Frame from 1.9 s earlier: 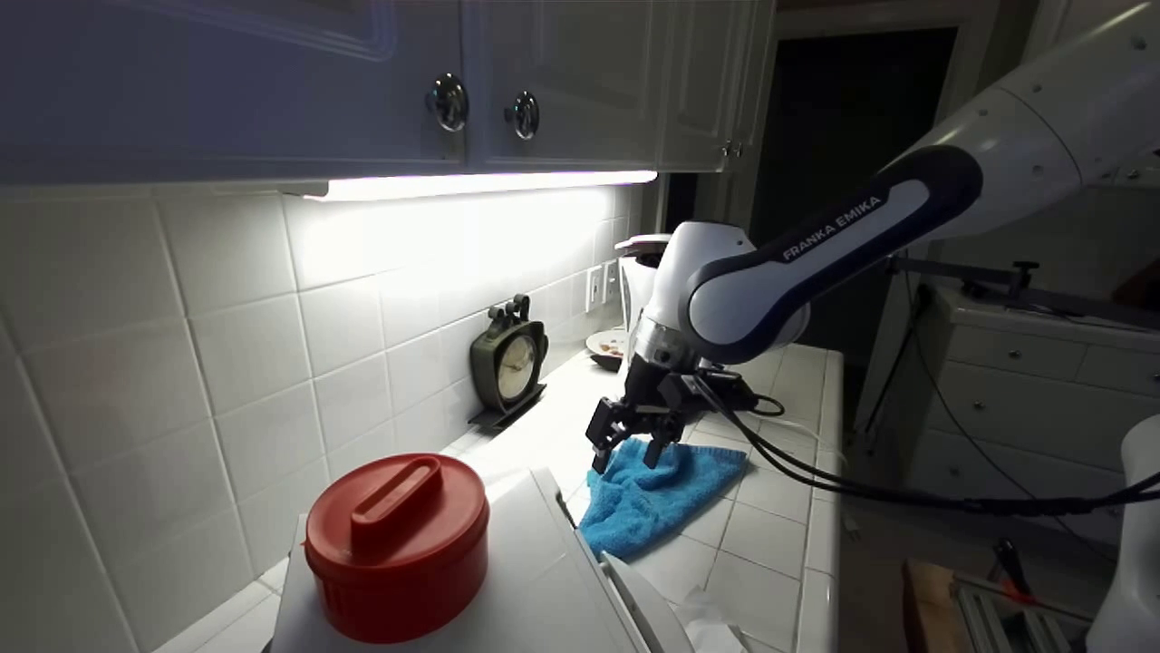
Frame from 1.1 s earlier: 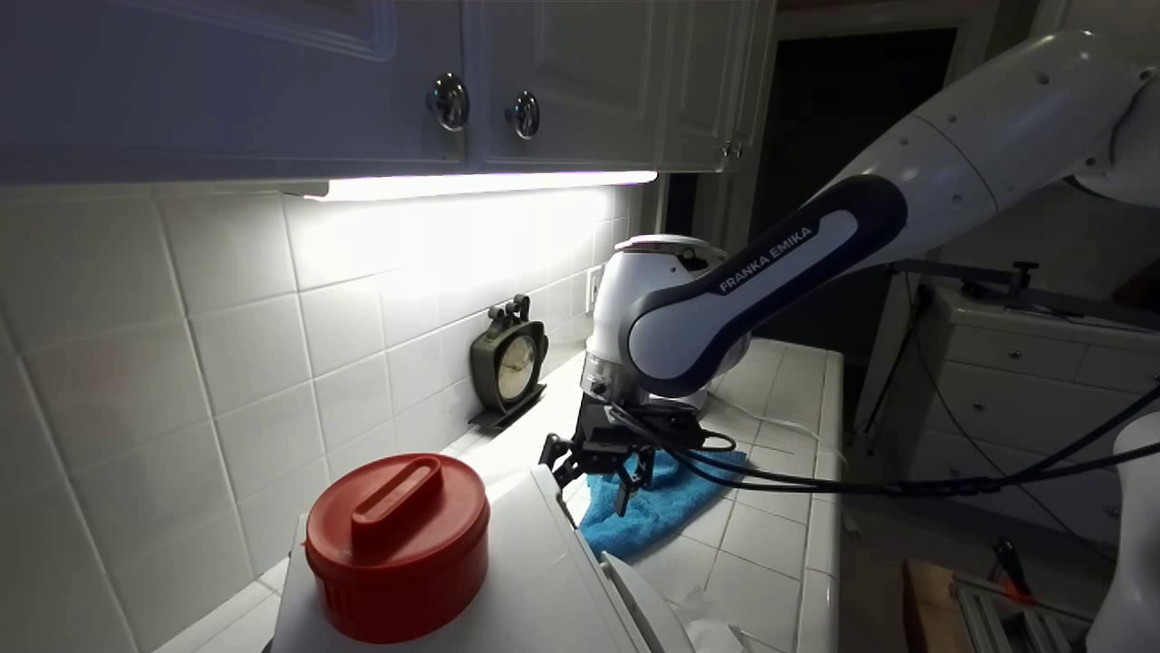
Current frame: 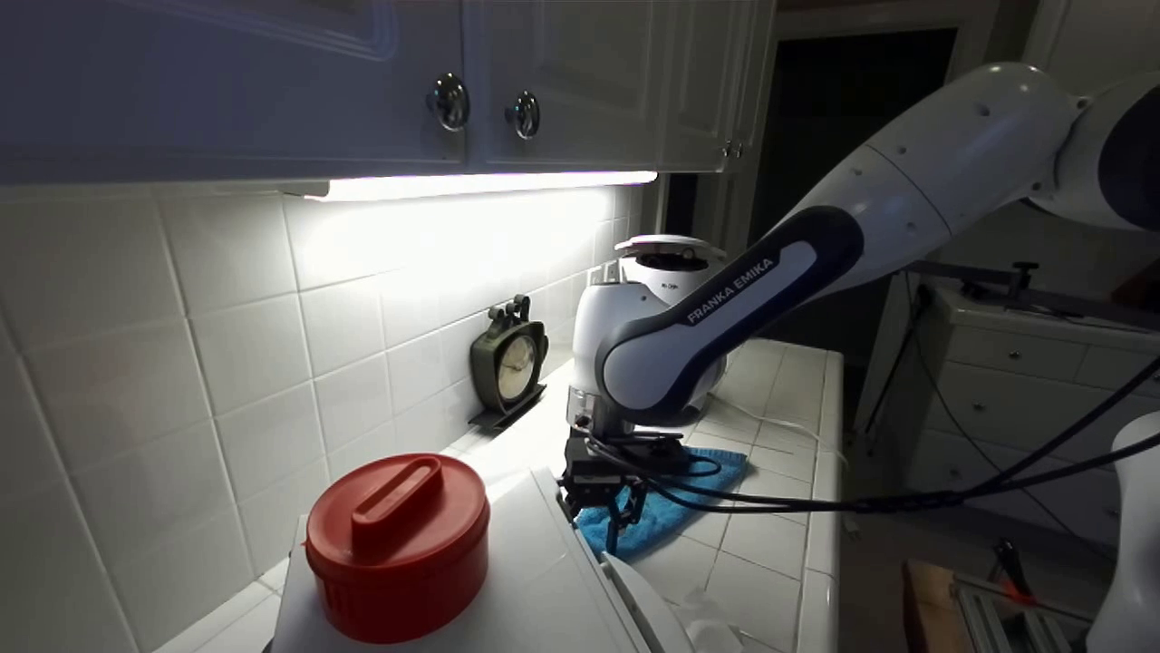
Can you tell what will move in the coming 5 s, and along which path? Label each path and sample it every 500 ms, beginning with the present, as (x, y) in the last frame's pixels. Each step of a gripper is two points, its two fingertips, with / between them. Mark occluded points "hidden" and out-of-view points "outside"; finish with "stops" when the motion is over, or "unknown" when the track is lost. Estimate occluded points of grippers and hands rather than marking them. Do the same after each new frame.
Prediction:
blue towel: (649, 495) (649, 497) (654, 487) (662, 478) (670, 469) (679, 460) (685, 449) (691, 439) (699, 432) (709, 431) (722, 430)
gripper: (611, 549)/(565, 552) (595, 545)/(582, 546) (597, 507)/(593, 507) (626, 481)/(622, 481) (655, 461)/(651, 461) (673, 450)/(669, 451) (689, 427)/(686, 427) (705, 405)/(702, 405) (731, 404)/(728, 404) (752, 400)/(749, 399) (759, 391)/(756, 390)

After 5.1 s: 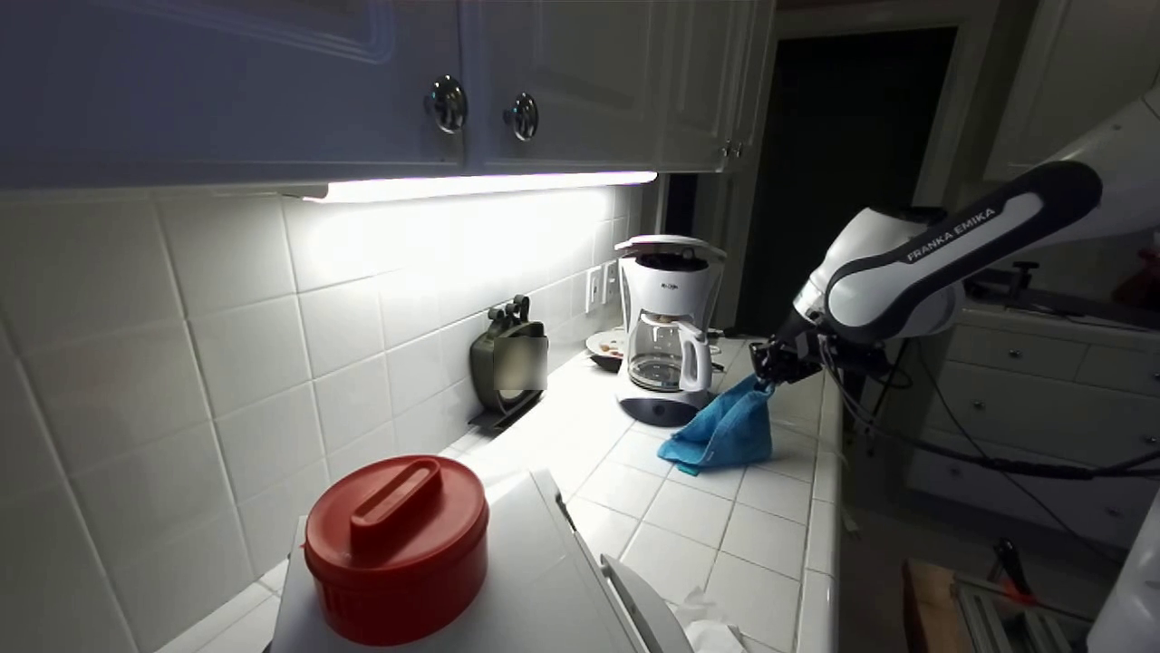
blue towel: (725, 430) (729, 428) (730, 432) (729, 434) (729, 434) (727, 436) (724, 438) (723, 437) (710, 444) (694, 456) (673, 473)
gripper: (761, 391)/(758, 390) (761, 396)/(758, 395) (758, 397)/(746, 393) (760, 392)/(729, 379) (780, 404)/(739, 388) (778, 413)/(737, 399) (753, 426)/(728, 419) (745, 425)/(741, 424) (723, 432)/(720, 432) (703, 462)/(700, 462) (684, 476)/(681, 476)

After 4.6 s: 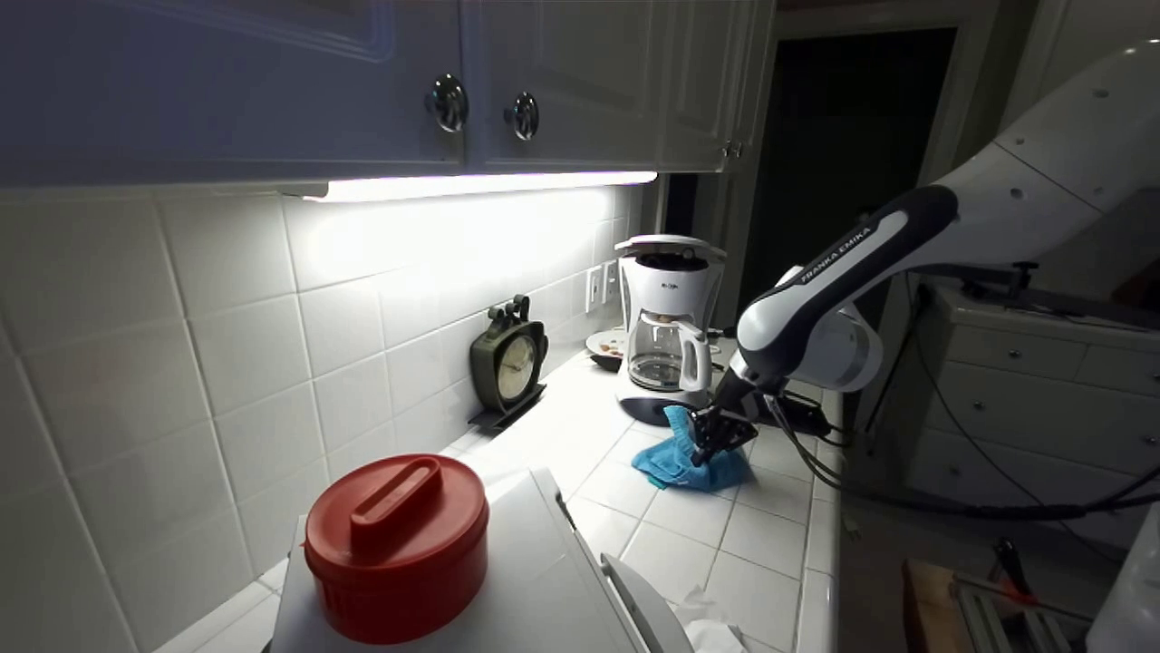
blue towel: (691, 459) (669, 477) (659, 491) (655, 503) stops
gripper: (699, 464)/(696, 464) (680, 481)/(676, 480) (665, 507)/(662, 507) (671, 518)/(650, 519) (691, 475)/(648, 474) (697, 448)/(655, 444) (701, 436)/(660, 433) (696, 437)/(658, 437) (693, 432)/(656, 434) stops

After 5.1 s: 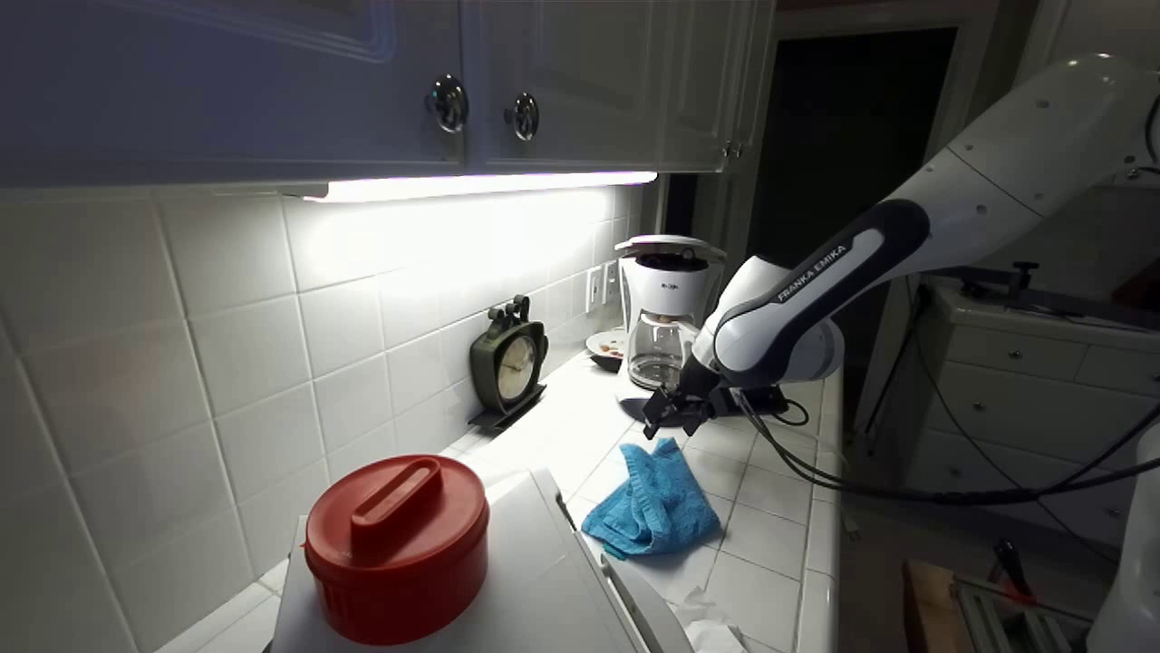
blue towel: (652, 508) (652, 508) (652, 508) (652, 504) (652, 496) (651, 506) (653, 522) (656, 537) (659, 551) (664, 558) (667, 562)
gripper: (686, 432)/(649, 436) (687, 437)/(649, 441) (678, 445)/(655, 447) (662, 440)/(660, 441) (658, 411)/(657, 412) (643, 421)/(642, 421) (643, 449)/(642, 449) (643, 469)/(641, 469) (636, 503)/(635, 503) (639, 531)/(636, 532) (645, 521)/(622, 528)

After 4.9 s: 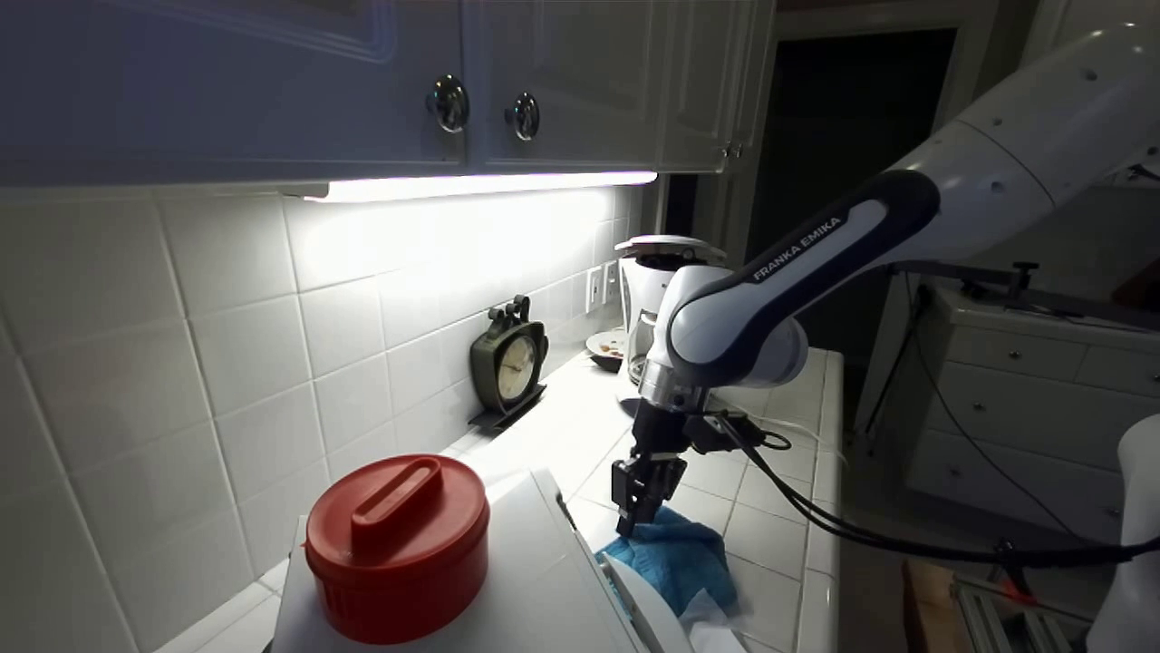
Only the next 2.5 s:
gripper: (643, 528)/(626, 534) (649, 492)/(612, 499) (673, 460)/(637, 469) (710, 442)/(680, 454) (730, 432)/(705, 448) (737, 430)/(713, 445)

